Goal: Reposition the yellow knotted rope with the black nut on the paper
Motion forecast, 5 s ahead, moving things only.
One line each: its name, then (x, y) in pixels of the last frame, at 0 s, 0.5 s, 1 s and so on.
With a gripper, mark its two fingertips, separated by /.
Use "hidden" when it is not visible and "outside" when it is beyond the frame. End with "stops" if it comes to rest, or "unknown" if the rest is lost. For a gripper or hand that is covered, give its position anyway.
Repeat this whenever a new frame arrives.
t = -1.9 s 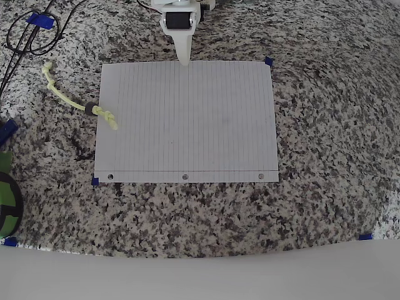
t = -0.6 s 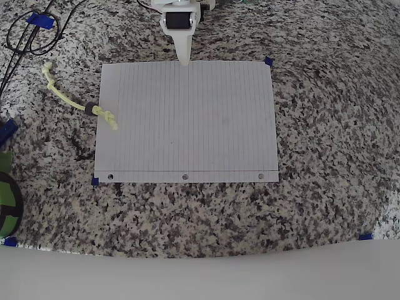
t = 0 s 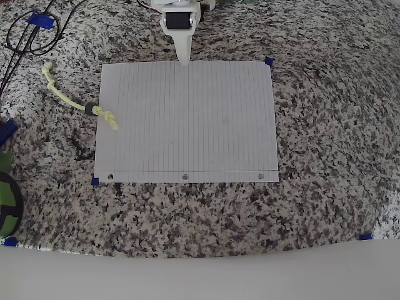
yellow knotted rope with black nut: (79, 100) (79, 100) (79, 100) (79, 100) (79, 100) (79, 100) (79, 100) (79, 100) (79, 100) (75, 99) (62, 97)
white robot gripper: (184, 64)/(185, 62) (184, 64)/(185, 62) (176, 65)/(177, 64) (164, 69)/(165, 68) (139, 84)/(141, 82) (117, 98)/(122, 95) (100, 116)/(116, 103) (100, 120)/(114, 110) (103, 118)/(112, 111) (96, 115)/(103, 109) (72, 111)/(82, 105)

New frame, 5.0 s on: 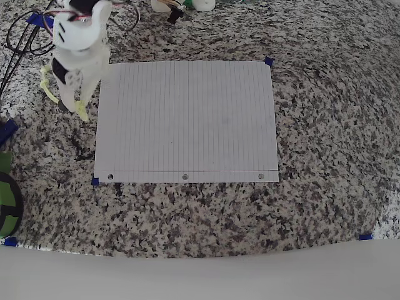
yellow knotted rope with black nut: (62, 97) (78, 80) (94, 64) (129, 82) (142, 85) (151, 85) (162, 86) (173, 87) (177, 98) stops
white robot gripper: (72, 111)/(82, 105) (80, 78)/(90, 75) (88, 46)/(98, 46) (132, 68)/(137, 66) (139, 70)/(143, 68) (159, 71)/(160, 69) (184, 75)/(182, 73) (211, 77)/(204, 74) (228, 76)/(211, 73) (158, 87)/(164, 75) (136, 84)/(148, 71)

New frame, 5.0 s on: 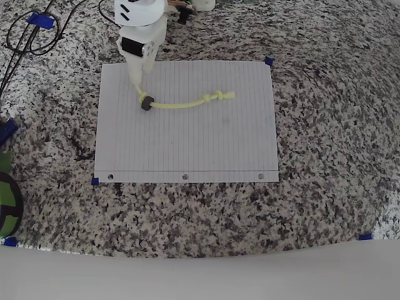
yellow knotted rope with black nut: (177, 98) (176, 98) (176, 97) (174, 96) (171, 94) (171, 93) (159, 91) (129, 86) (110, 77) (115, 71) (139, 75)
white robot gripper: (136, 84)/(148, 71) (126, 89)/(136, 80) (127, 90)/(135, 82) (124, 92)/(132, 84) (121, 94)/(129, 86) (120, 93)/(128, 86) (111, 86)/(118, 80) (88, 69)/(92, 66) (79, 52)/(84, 55) (101, 48)/(109, 52) (133, 54)/(142, 56)

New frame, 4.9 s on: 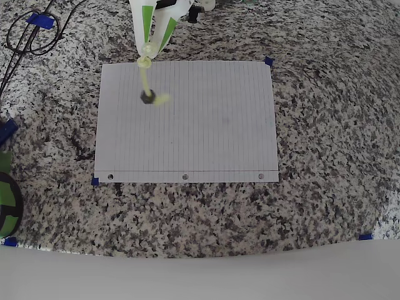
yellow knotted rope with black nut: (149, 76) (100, 68) (149, 81) (162, 87) (176, 93) (177, 94) (179, 99) stops
white robot gripper: (142, 55)/(151, 57) (96, 50)/(106, 52) (179, 68)/(174, 71) (201, 70)/(198, 72) (223, 71)/(222, 74) (225, 71)/(224, 74) (225, 72)/(223, 77) (212, 75)/(207, 79) (191, 77)/(187, 78) (179, 74)/(179, 72) (177, 70)/(178, 68)

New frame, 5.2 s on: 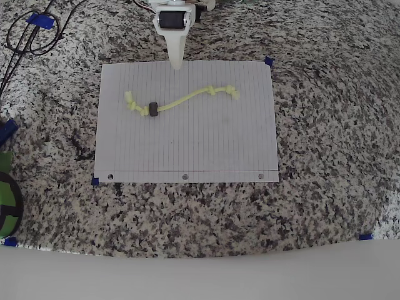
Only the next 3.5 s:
white robot gripper: (176, 69)/(177, 67) (180, 67)/(181, 66) (180, 66)/(181, 64) (183, 65)/(184, 63) stops

